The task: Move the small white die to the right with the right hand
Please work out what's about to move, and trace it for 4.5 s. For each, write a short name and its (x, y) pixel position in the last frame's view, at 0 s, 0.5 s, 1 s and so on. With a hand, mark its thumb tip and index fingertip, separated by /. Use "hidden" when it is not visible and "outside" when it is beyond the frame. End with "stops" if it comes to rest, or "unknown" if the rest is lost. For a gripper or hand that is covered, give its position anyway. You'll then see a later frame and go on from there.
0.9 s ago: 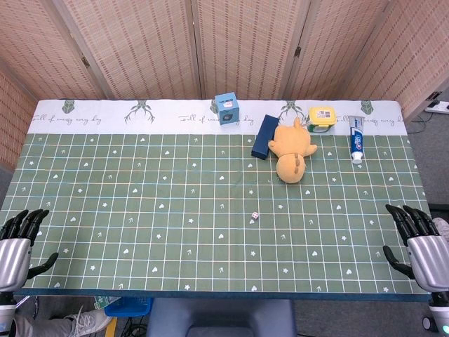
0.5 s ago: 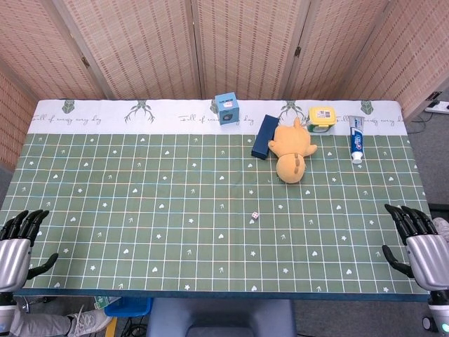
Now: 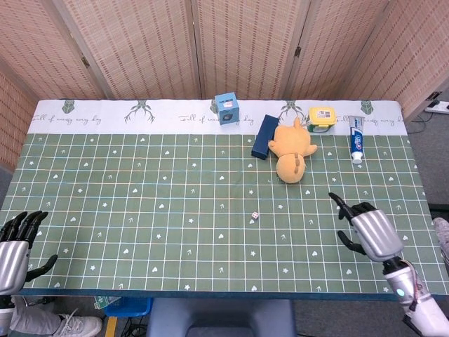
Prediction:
small white die: (255, 216) (255, 216) (255, 216) (255, 216) (255, 216) (261, 214) (256, 174) (270, 203) (279, 221) (279, 223)
left robot hand: (56, 256)/(47, 213) (48, 261)/(38, 218) (41, 263)/(30, 221) (40, 263)/(29, 221) (40, 263)/(29, 221) (39, 263)/(29, 223) (39, 263)/(27, 222) (40, 262)/(29, 221) (43, 261)/(32, 220) (44, 260)/(34, 218)
right robot hand: (340, 232)/(330, 194) (282, 227)/(270, 206) (261, 223)/(251, 209) (259, 221)/(252, 211) (257, 220)/(253, 213) (262, 218)/(257, 211) (257, 179)/(254, 170) (273, 183)/(265, 157) (302, 195)/(290, 160) (330, 210)/(319, 177)

